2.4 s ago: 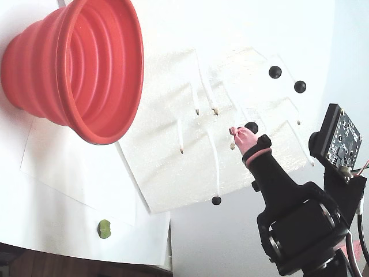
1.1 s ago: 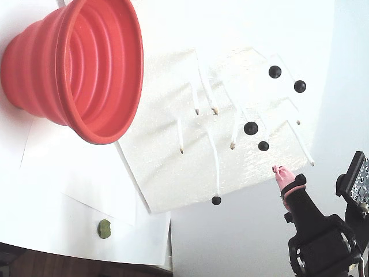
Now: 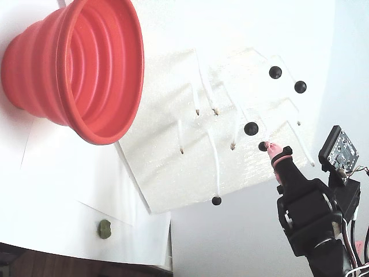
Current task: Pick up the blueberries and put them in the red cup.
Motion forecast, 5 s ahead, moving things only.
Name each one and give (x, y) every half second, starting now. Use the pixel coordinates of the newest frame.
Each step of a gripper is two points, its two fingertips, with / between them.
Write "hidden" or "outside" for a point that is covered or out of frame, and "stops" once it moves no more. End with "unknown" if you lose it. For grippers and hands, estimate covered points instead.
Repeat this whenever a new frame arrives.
black gripper with pink fingertips: (269, 144)/(272, 163) (268, 135)/(273, 152) (265, 132)/(269, 148) (262, 128)/(266, 143) (257, 124)/(262, 138) (253, 120)/(258, 134) (249, 117)/(254, 130) (247, 117)/(252, 128) (248, 116)/(253, 126) (248, 116)/(253, 125) (237, 122)/(242, 130)

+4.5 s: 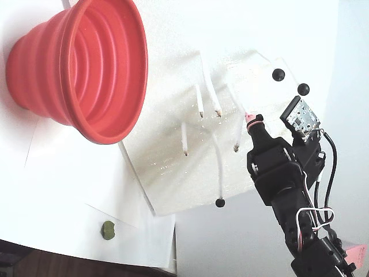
black gripper with pink fingertips: (248, 116)/(253, 125) (237, 122)/(242, 130) (247, 119)/(251, 128) (246, 117)/(251, 127) (240, 113)/(246, 124) (225, 106)/(232, 117) (199, 94)/(210, 107) (170, 89)/(185, 103) (156, 72)/(173, 88) (151, 66)/(176, 86) (180, 71)/(208, 94)

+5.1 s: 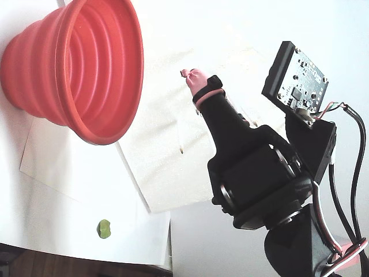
black gripper with pink fingertips: (187, 73)/(216, 96) (218, 86)/(234, 110) (241, 101)/(251, 125) (255, 108)/(263, 133) (269, 116)/(274, 140) (288, 113)/(291, 137) (294, 101)/(298, 124) (296, 93)/(300, 113) (296, 85)/(301, 103) (296, 80)/(300, 97) (295, 77)/(299, 93)

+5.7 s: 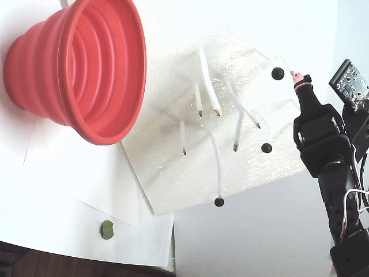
black gripper with pink fingertips: (294, 73)/(299, 88) (291, 71)/(296, 84) (291, 72)/(296, 82) (295, 73)/(299, 82) (279, 83)/(284, 92) (281, 87)/(286, 96) (285, 85)/(289, 94) (275, 83)/(280, 94) (260, 83)/(266, 94) (241, 81)/(249, 93) (223, 77)/(232, 91)

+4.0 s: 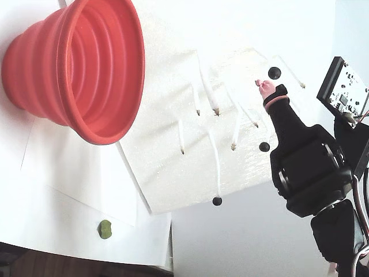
black gripper with pink fingertips: (260, 83)/(266, 94) (241, 81)/(249, 93) (223, 77)/(232, 91) (203, 74)/(214, 89) (193, 68)/(212, 91) (189, 80)/(214, 101) (213, 89)/(232, 112) (244, 98)/(253, 121) (258, 110)/(265, 133) (272, 122)/(276, 145) (274, 106)/(279, 128)

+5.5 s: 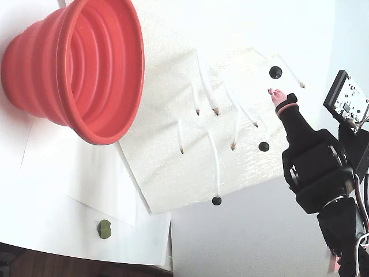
black gripper with pink fingertips: (272, 92)/(278, 112) (271, 81)/(277, 99) (271, 76)/(277, 92) (268, 69)/(274, 84) (266, 63)/(273, 77) (266, 60)/(272, 73) (265, 59)/(271, 71) (264, 58)/(270, 69) (264, 61)/(269, 70) (259, 67)/(264, 76) (252, 74)/(257, 83)

